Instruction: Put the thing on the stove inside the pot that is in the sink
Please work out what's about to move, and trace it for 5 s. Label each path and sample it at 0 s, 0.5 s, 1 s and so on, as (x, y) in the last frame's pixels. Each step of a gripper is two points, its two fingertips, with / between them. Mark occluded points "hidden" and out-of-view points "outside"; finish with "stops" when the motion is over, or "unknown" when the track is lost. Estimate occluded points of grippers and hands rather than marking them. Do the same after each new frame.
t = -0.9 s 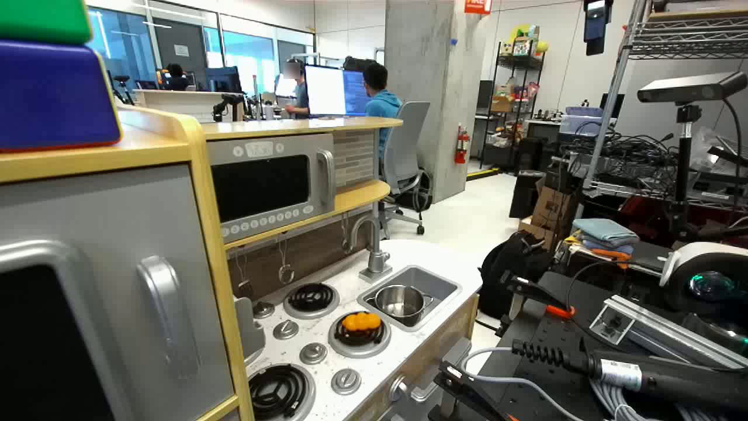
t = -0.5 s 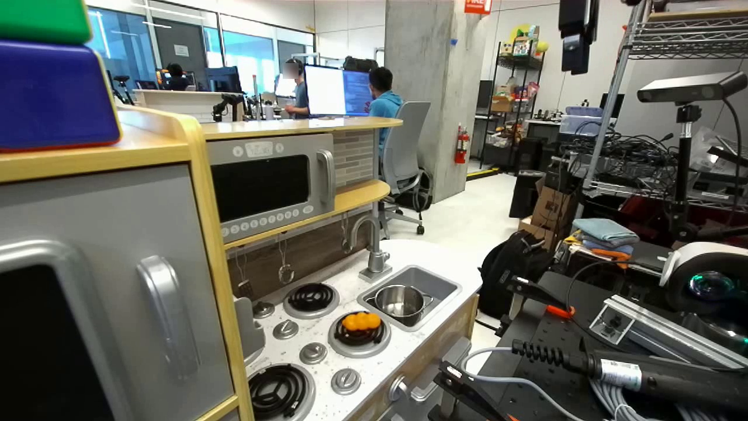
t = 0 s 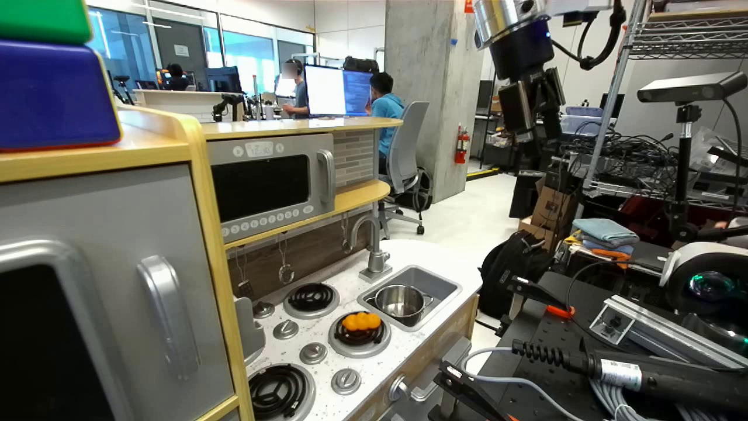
gripper: (556, 138)/(536, 155) (551, 136)/(534, 153) (556, 159)/(549, 163) (505, 212)/(476, 197) (383, 249)/(341, 226) (357, 248)/(318, 225) (371, 245)/(334, 236) (384, 253)/(350, 262) (386, 255)/(354, 267) (399, 248)/(382, 266) (390, 256)/(376, 279)

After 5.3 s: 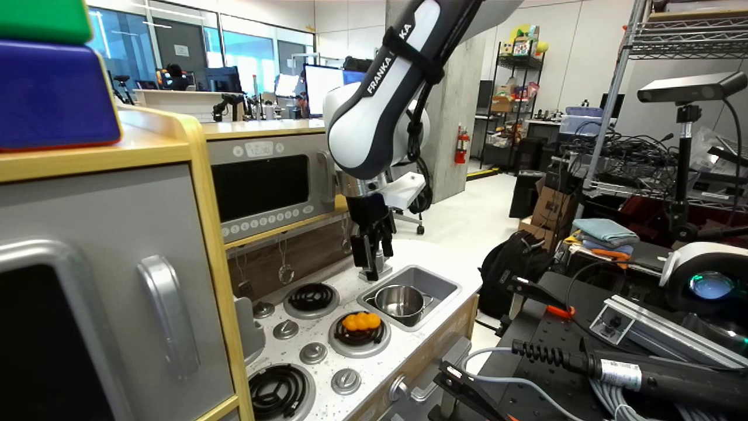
orange toy food: (361, 322) (361, 322) (361, 322) (361, 322) (360, 324) (360, 312) (370, 293) (389, 288) (402, 288) (404, 297) (396, 312)
gripper: (389, 256)/(375, 278) (374, 270)/(359, 294) (370, 284)/(357, 310) (368, 299)/(357, 328) (366, 312)/(359, 336) (359, 319)/(355, 334) (383, 273)/(375, 283) (415, 278)/(405, 285) (410, 292)/(398, 298) (420, 291)/(406, 298) (422, 282)/(396, 295)

